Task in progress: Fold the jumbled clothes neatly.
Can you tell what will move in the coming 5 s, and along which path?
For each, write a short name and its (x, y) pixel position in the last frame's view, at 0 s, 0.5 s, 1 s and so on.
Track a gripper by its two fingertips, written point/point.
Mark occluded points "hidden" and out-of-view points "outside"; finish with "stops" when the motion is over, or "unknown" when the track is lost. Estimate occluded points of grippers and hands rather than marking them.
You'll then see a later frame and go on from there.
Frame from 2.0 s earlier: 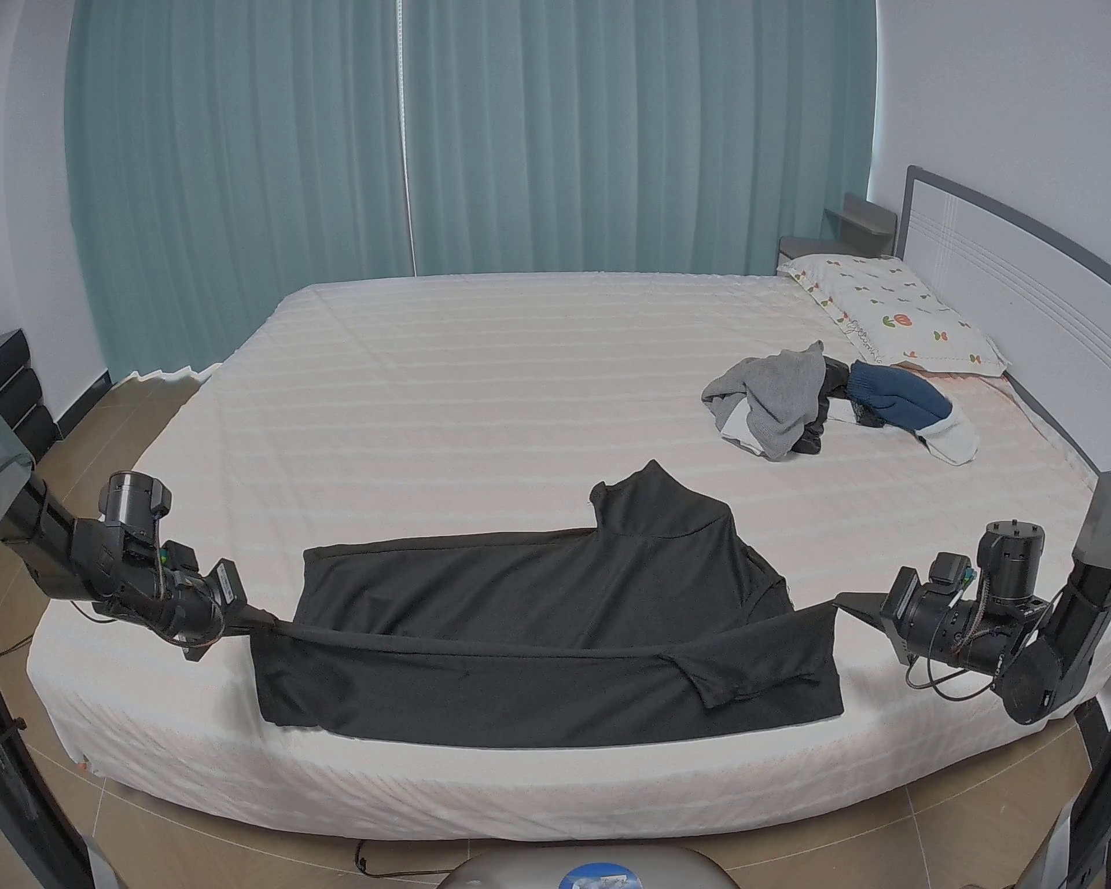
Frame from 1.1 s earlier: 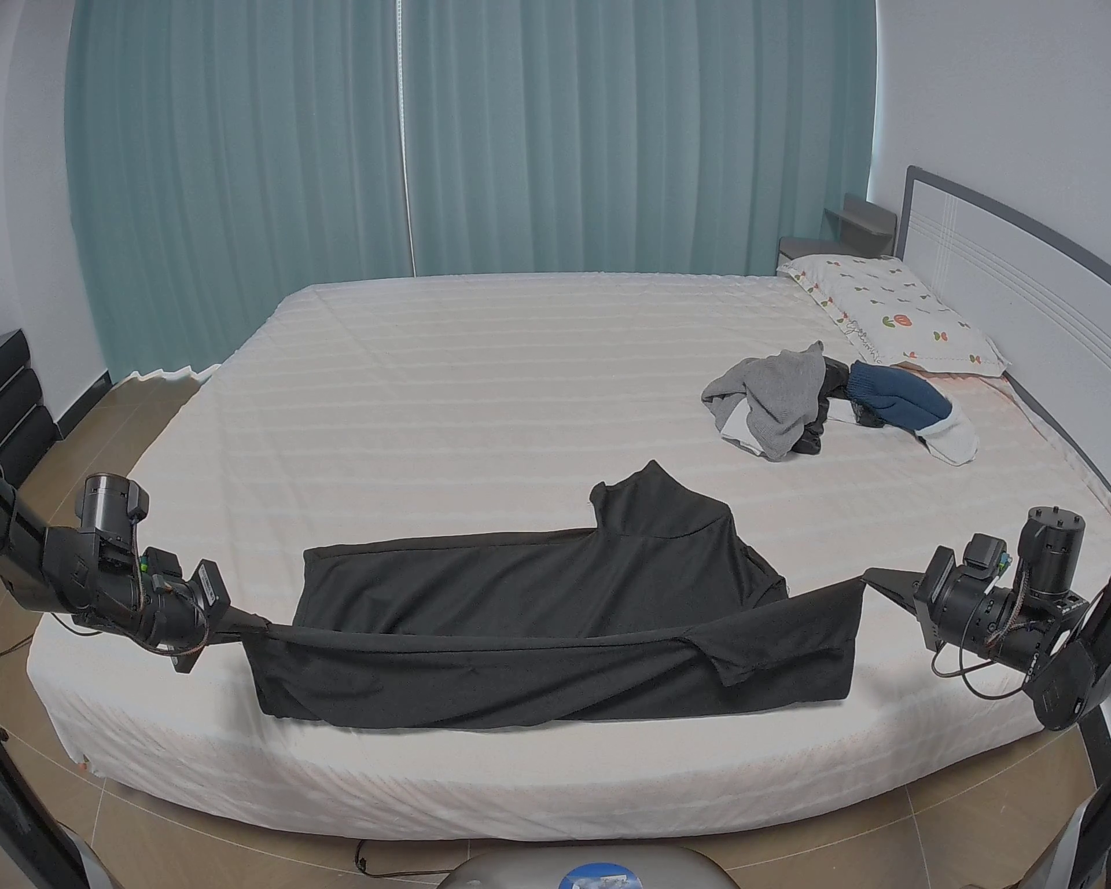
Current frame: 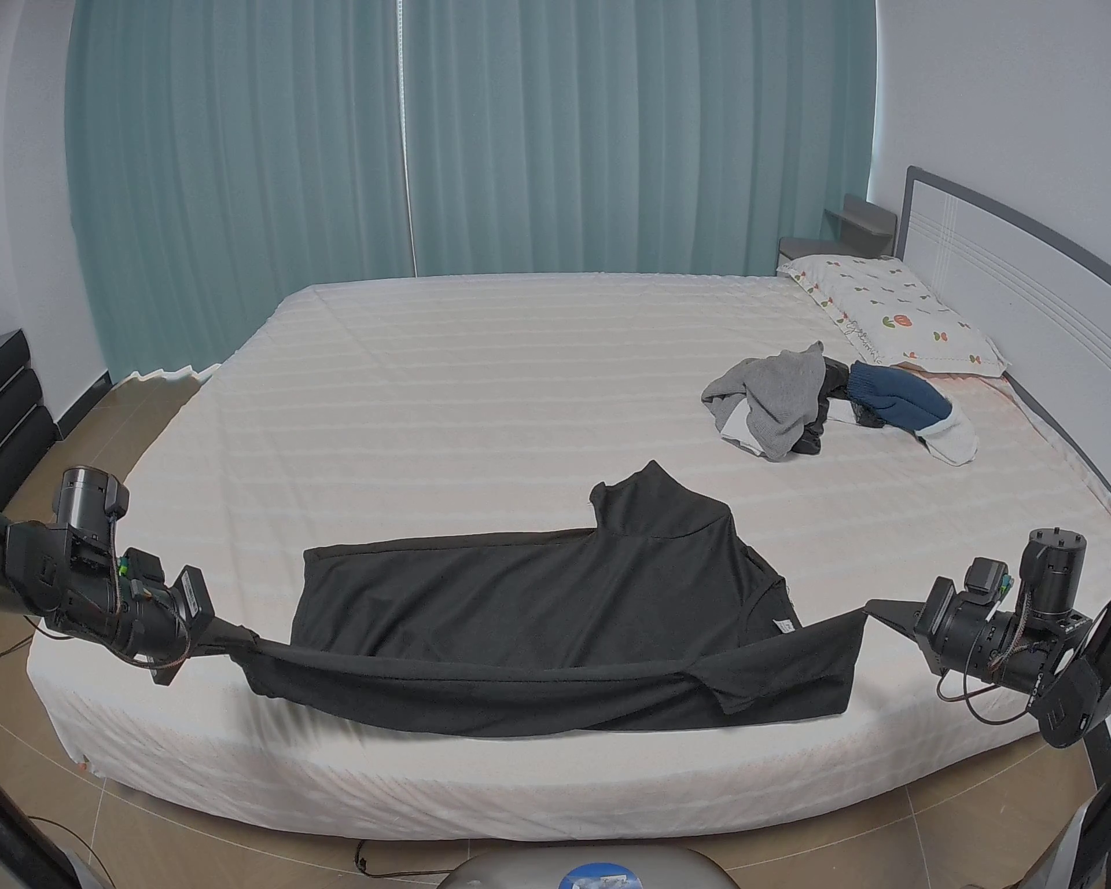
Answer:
black T-shirt: (566, 623) (566, 627) (566, 629) (566, 629) (566, 630) (566, 636) (566, 647) (566, 662) (568, 683) stops
robot's left gripper: (248, 651)/(251, 648) (254, 647)/(257, 644) (269, 628)/(272, 625) (283, 630)/(286, 626) (270, 661)/(315, 615) (277, 667)/(319, 605) (270, 666)/(309, 602) (271, 662)/(308, 597) (273, 606)/(309, 541) (292, 570)/(333, 523) (289, 603)/(329, 558)
robot's right gripper: (871, 599)/(873, 602) (863, 619)/(865, 621) (835, 596)/(837, 598) (810, 607)/(811, 609) (780, 588)/(816, 623) (794, 568)/(821, 616) (798, 562)/(821, 614) (792, 568)/(815, 620) (792, 571)/(815, 624) (790, 577)/(814, 629) (785, 588)/(809, 639)

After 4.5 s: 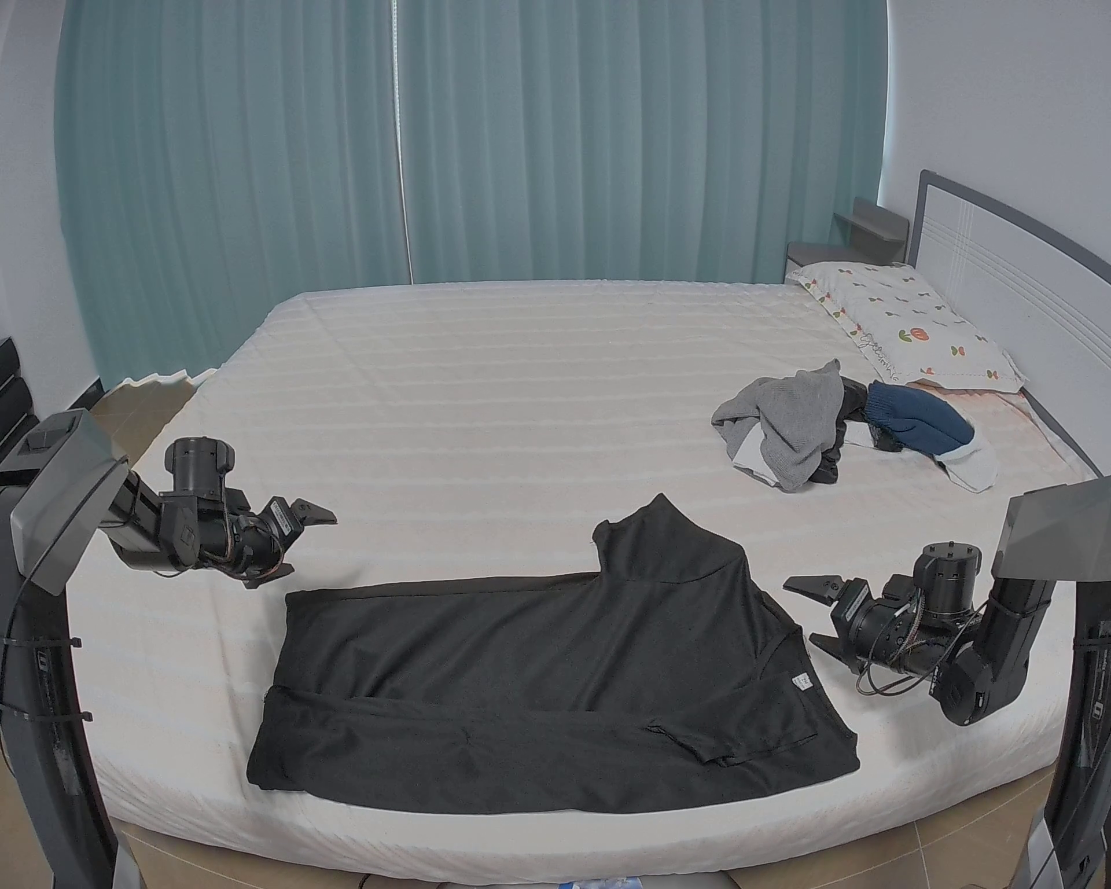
robot's left gripper: (292, 574)/(334, 528) (289, 604)/(329, 559) (287, 609)/(327, 565) (293, 604)/(327, 569) (295, 577)/(298, 574) (281, 557)/(283, 554) (274, 550)/(277, 546) (275, 550)/(277, 547) (275, 553)/(277, 549) stops
robot's right gripper: (790, 578)/(813, 630) (785, 588)/(809, 640) (783, 590)/(808, 641) (782, 589)/(807, 640) (789, 564)/(814, 616) (754, 537)/(792, 583) (767, 572)/(790, 596) (779, 609)/(782, 611) (790, 609)/(796, 613) (751, 552)/(795, 584) (708, 533)/(752, 565)

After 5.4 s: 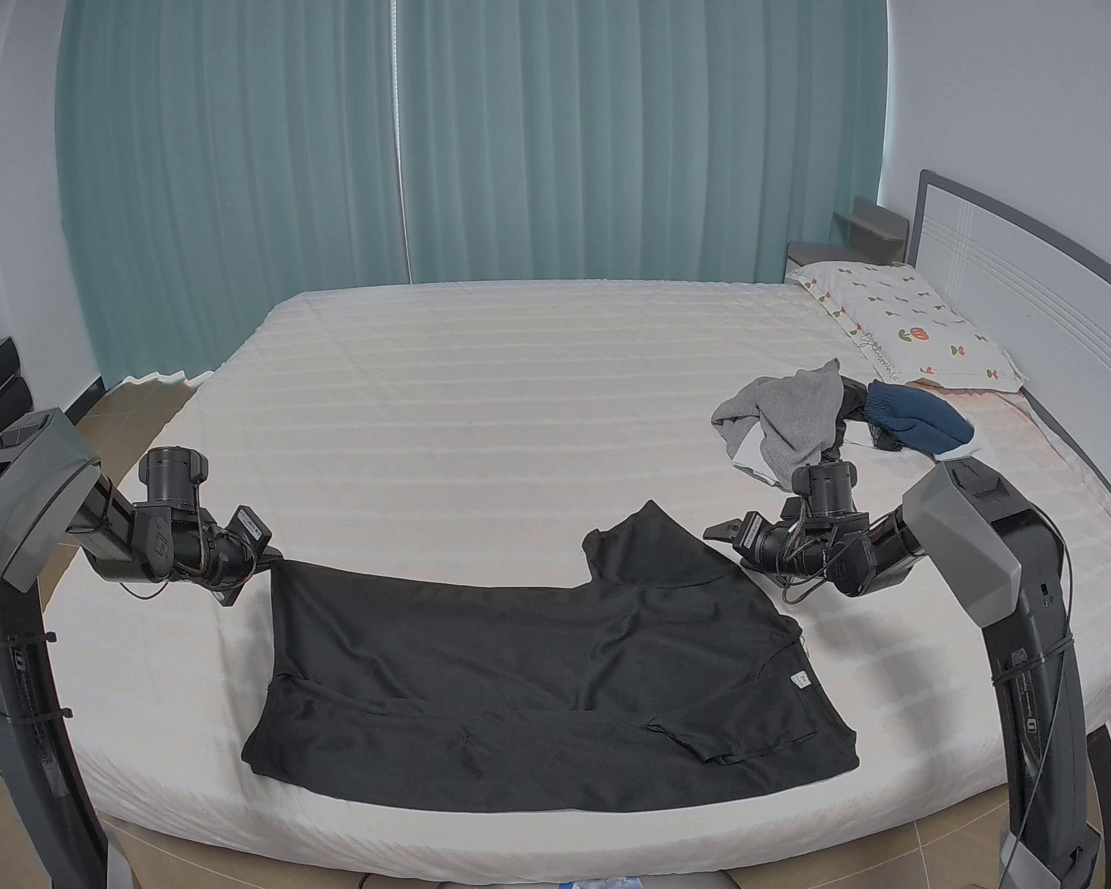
black T-shirt: (559, 682) (559, 681) (555, 662) (555, 666) (554, 674) (557, 663) (555, 669) (558, 696) (562, 711) stops
robot's left gripper: (278, 561)/(280, 557) (278, 562)/(281, 559) (273, 550)/(275, 546) (273, 557)/(275, 554) (263, 571)/(266, 568) (263, 557)/(265, 554) (263, 567)/(266, 564) (261, 624)/(264, 622) (264, 672)/(268, 671) (252, 688)/(284, 675) (240, 676)/(295, 643)
robot's right gripper: (712, 533)/(739, 555) (733, 524)/(735, 526) (753, 468)/(755, 470) (758, 485)/(760, 487) (778, 513)/(780, 515) (778, 483)/(781, 485) (780, 504)/(782, 506) (794, 590)/(796, 592) (800, 645)/(803, 646) (782, 652)/(808, 659) (772, 600)/(813, 633)

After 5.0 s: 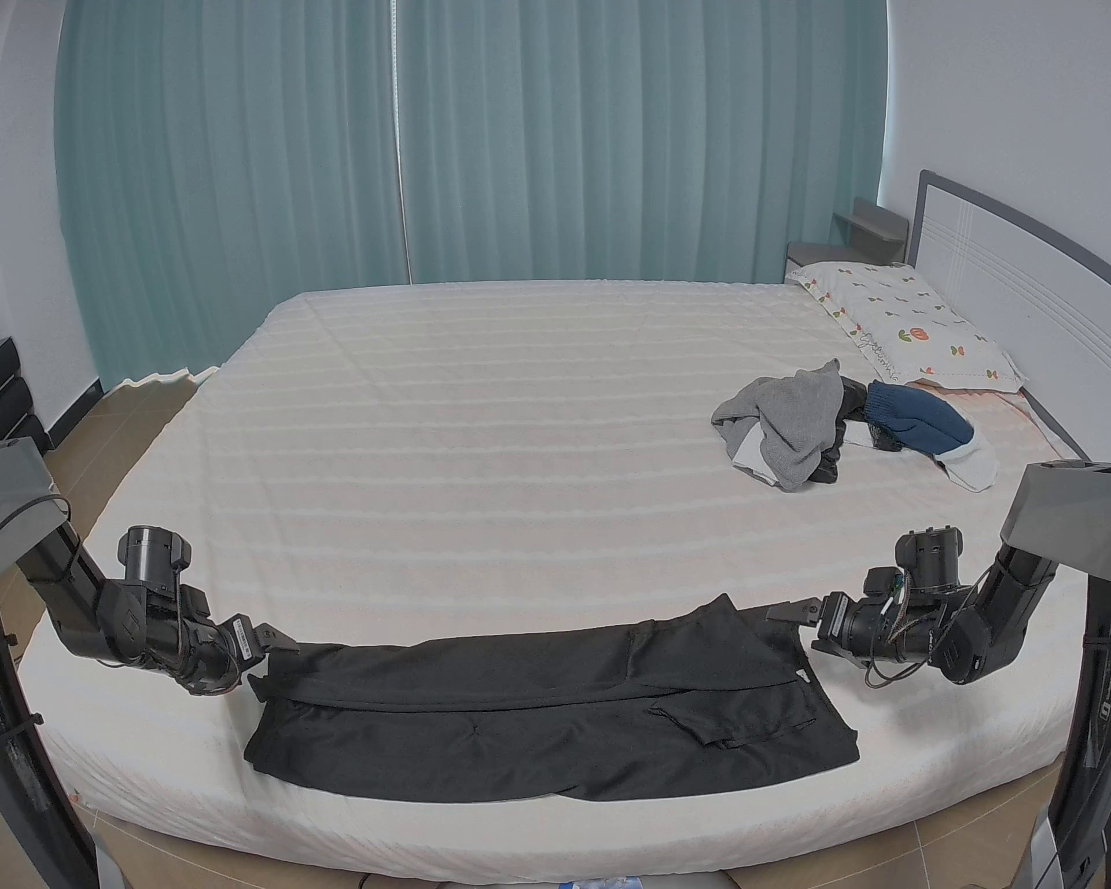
black T-shirt: (562, 712) (562, 712) (562, 712) (562, 711) (562, 710) (562, 710) (562, 710) (562, 710) (562, 706) (562, 696) (561, 684)
robot's left gripper: (240, 676)/(295, 643) (262, 656)/(312, 616) (287, 646)/(290, 644) (277, 637)/(279, 634) (276, 639)/(278, 636) (276, 639)/(278, 636) (275, 639)/(278, 636) (253, 660)/(296, 612) (244, 675)/(282, 618) (242, 726)/(282, 669) (249, 727)/(294, 678)
robot's right gripper: (772, 600)/(813, 633) (779, 577)/(811, 625) (780, 585)/(812, 633) (775, 579)/(808, 626) (772, 576)/(804, 622) (778, 589)/(794, 610) (792, 599)/(794, 602) (784, 575)/(812, 617) (807, 591)/(838, 646) (815, 622)/(843, 685) (817, 620)/(842, 680)

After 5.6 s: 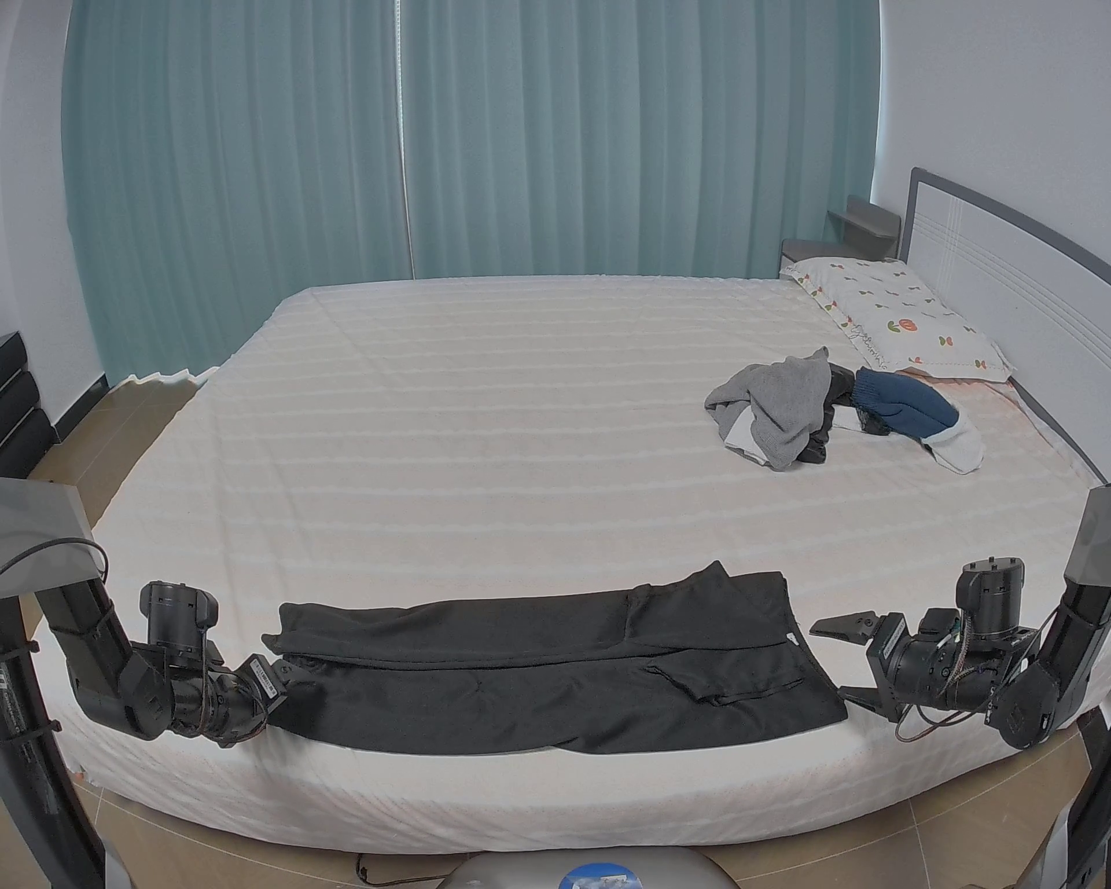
robot's left gripper: (266, 721)/(308, 683) (273, 715)/(276, 712) (266, 727)/(269, 724) (266, 726)/(269, 723) (266, 726)/(269, 723) (265, 726)/(268, 723) (259, 717)/(262, 714) (254, 734)/(258, 732) (248, 752)/(271, 739) (237, 750)/(288, 709) (249, 736)/(288, 683)
robot's right gripper: (817, 621)/(843, 682) (816, 625)/(842, 685) (797, 654)/(830, 711) (781, 685)/(821, 736) (780, 672)/(820, 722) (805, 702)/(808, 705) (822, 687)/(825, 689) (833, 692)/(836, 694) (816, 694)/(846, 719) (812, 637)/(850, 688) (771, 635)/(804, 693)

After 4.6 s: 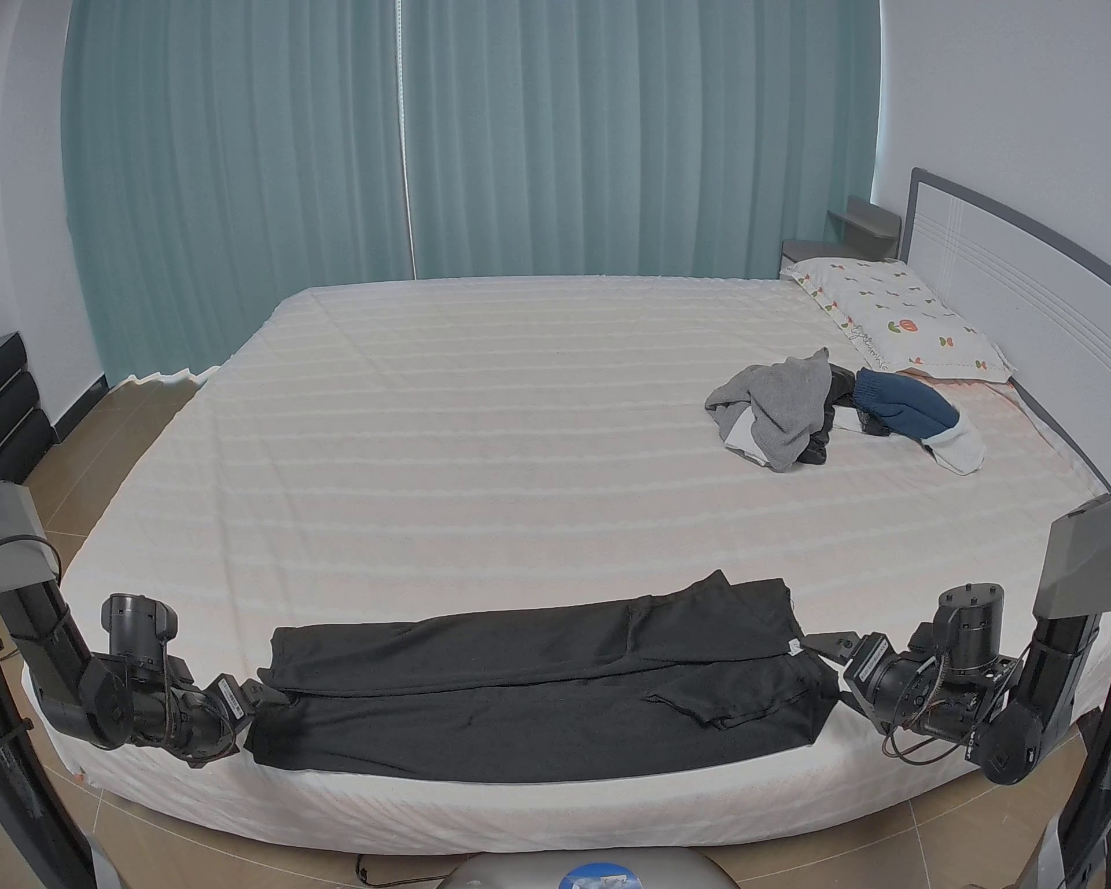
robot's left gripper: (238, 745)/(285, 699) (249, 736)/(288, 682) (249, 733)/(288, 679) (249, 733)/(288, 678) (249, 733)/(288, 679) (249, 733)/(288, 679) (249, 733)/(288, 679) (249, 730)/(287, 676) (247, 696)/(288, 643) (271, 645)/(274, 642) (272, 644)/(278, 637)
robot's right gripper: (801, 633)/(836, 687) (776, 623)/(808, 682) (802, 565)/(830, 631) (726, 637)/(760, 698) (712, 671)/(753, 724) (717, 663)/(750, 705) (744, 693)/(746, 696) (729, 676)/(768, 726) (760, 635)/(794, 695) (779, 615)/(809, 678) (780, 616)/(810, 679)

